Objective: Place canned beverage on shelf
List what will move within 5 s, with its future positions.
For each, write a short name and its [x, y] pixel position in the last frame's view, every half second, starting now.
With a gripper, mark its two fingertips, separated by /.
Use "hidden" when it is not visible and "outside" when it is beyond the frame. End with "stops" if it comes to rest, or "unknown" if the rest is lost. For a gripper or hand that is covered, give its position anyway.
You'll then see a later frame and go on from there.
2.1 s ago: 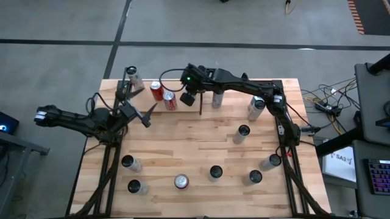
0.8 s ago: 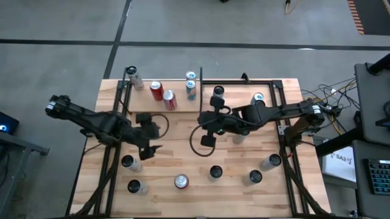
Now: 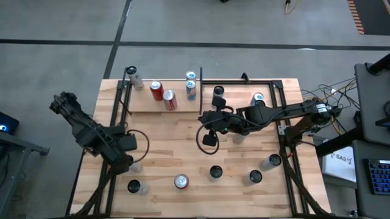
tall silver can with black lid: [132, 164] [132, 164] [132, 164] [132, 164] [132, 164] [132, 164] [132, 164] [132, 164] [132, 164] [132, 162] [145, 146]
robot's left gripper: [128, 146]/[130, 162] [124, 151]/[128, 168] [124, 152]/[128, 168] [123, 153]/[126, 169] [123, 152]/[126, 170] [125, 151]/[129, 168] [128, 150]/[131, 168] [128, 150]/[132, 167] [128, 151]/[133, 167] [129, 154]/[132, 164] [142, 142]/[144, 153]
robot's right gripper: [198, 119]/[198, 119] [198, 118]/[198, 118] [198, 118]/[198, 118] [197, 118]/[197, 118] [197, 118]/[197, 118] [197, 118]/[197, 118] [198, 119]/[198, 118] [199, 119]/[199, 119] [199, 119]/[199, 119] [198, 118]/[198, 118] [189, 128]/[189, 128]

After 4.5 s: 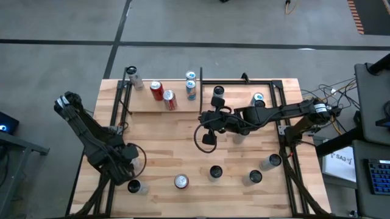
tall silver can with black lid: [132, 162] [145, 146] [150, 129] [144, 119] hidden hidden [141, 99] [140, 97] stops
robot's left gripper: [129, 154]/[132, 164] [142, 142]/[144, 153] [145, 119]/[150, 130] [142, 107]/[147, 116] [141, 103]/[145, 112] [140, 97]/[146, 105] [135, 97]/[142, 104] [136, 93]/[143, 101] [135, 91]/[141, 99] [136, 92]/[142, 100] [138, 94]/[144, 102]
robot's right gripper: [198, 118]/[198, 118] [189, 128]/[189, 128] stops

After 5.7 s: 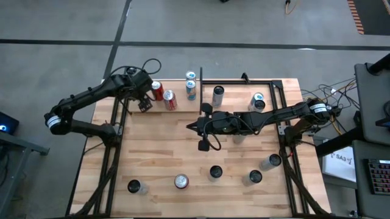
tall silver can with black lid: [142, 96] [142, 96] [143, 96] [143, 96] [143, 96] [143, 96] [142, 96] [133, 99] stops
robot's left gripper: [139, 91]/[146, 100] [139, 90]/[146, 100] [139, 85]/[147, 96] [139, 82]/[147, 93] [146, 89]/[146, 90] [146, 88]/[146, 88] [142, 92]/[142, 92] [130, 98]/[130, 98] [130, 96]/[130, 96] [129, 94]/[129, 94] [133, 91]/[133, 91]

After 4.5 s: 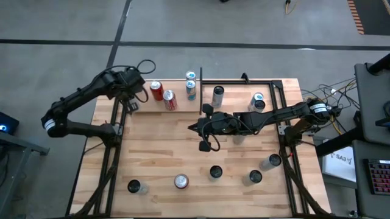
robot's left gripper: [129, 94]/[129, 94] [133, 91]/[133, 91] [134, 91]/[134, 91] [150, 114]/[150, 114] [153, 129]/[153, 129] [150, 127]/[150, 127] [143, 132]/[143, 132] [133, 106]/[133, 106] [134, 103]/[134, 103] [136, 101]/[136, 101] [137, 101]/[137, 101]
robot's right gripper: [188, 128]/[188, 128] [188, 128]/[188, 128] [188, 128]/[188, 128] [188, 128]/[188, 128] [187, 109]/[187, 109] stops

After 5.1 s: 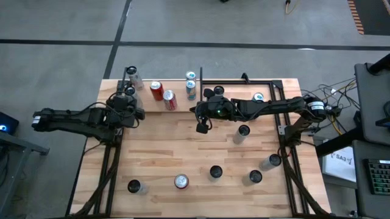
robot's left gripper: [136, 99]/[136, 99] [134, 96]/[134, 96] [135, 94]/[135, 94] [139, 94]/[139, 94] [131, 86]/[131, 86] [129, 86]/[129, 86] [131, 89]/[131, 89] [132, 89]/[132, 89] [133, 88]/[133, 88] [135, 94]/[135, 94] [134, 92]/[134, 92]

